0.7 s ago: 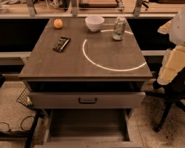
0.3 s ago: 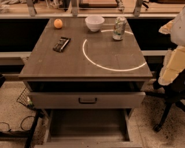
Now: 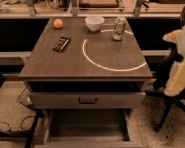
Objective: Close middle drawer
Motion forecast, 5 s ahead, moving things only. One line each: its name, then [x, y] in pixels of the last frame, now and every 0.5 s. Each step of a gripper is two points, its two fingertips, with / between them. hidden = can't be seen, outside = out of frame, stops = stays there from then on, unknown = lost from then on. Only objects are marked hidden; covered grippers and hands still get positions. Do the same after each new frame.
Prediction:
robot gripper: [163, 38]/[167, 94] [175, 67]/[181, 123] [180, 92]/[184, 146] [176, 106]/[184, 147] [174, 119]/[184, 147] [175, 127]/[184, 147] [163, 137]/[169, 147] outside outside outside outside

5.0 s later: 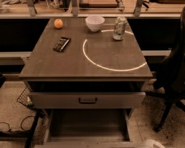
gray middle drawer with black handle: [88, 131] [88, 131] [88, 131] [88, 131] [88, 131] [88, 130] [88, 126] [88, 122] [88, 118] [88, 114] [88, 113]
robot gripper: outside outside outside outside outside outside outside [98, 137]/[101, 139] [98, 129]/[101, 132] [99, 123]/[101, 125] [100, 120]/[103, 122]

